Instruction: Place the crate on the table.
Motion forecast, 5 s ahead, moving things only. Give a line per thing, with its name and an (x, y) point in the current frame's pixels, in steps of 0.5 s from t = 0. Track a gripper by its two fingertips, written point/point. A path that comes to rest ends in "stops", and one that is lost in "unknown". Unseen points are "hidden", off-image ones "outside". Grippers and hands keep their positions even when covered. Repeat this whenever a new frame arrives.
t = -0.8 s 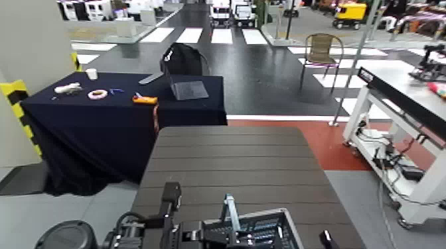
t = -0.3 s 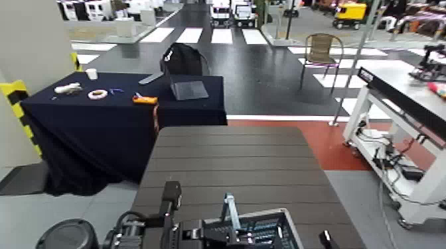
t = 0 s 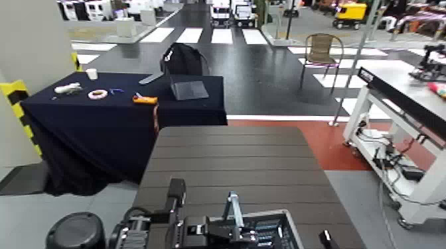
blue plastic crate with handle: (250, 243) (254, 236) (253, 226) (250, 215) (244, 204) (244, 198) (244, 192) (247, 202) (243, 204) (238, 200) (238, 200)
robot's left gripper: (256, 236)/(256, 235) (262, 220)/(262, 219) (267, 200)/(267, 199) (265, 186)/(265, 185) (257, 178)/(257, 178) (251, 169)/(251, 168) (256, 159)/(256, 158) (259, 163)/(259, 161) (255, 165)/(258, 157) (239, 172)/(251, 159) (222, 159)/(238, 150)

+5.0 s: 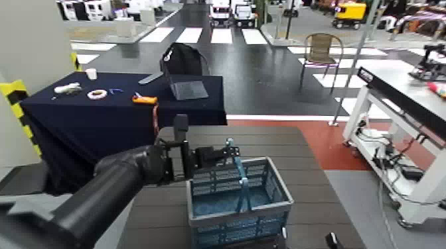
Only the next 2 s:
robot's left gripper: (222, 159)/(238, 150) (193, 136)/(216, 135) (151, 144)/(184, 144) (130, 183)/(170, 182) (117, 208)/(161, 208)

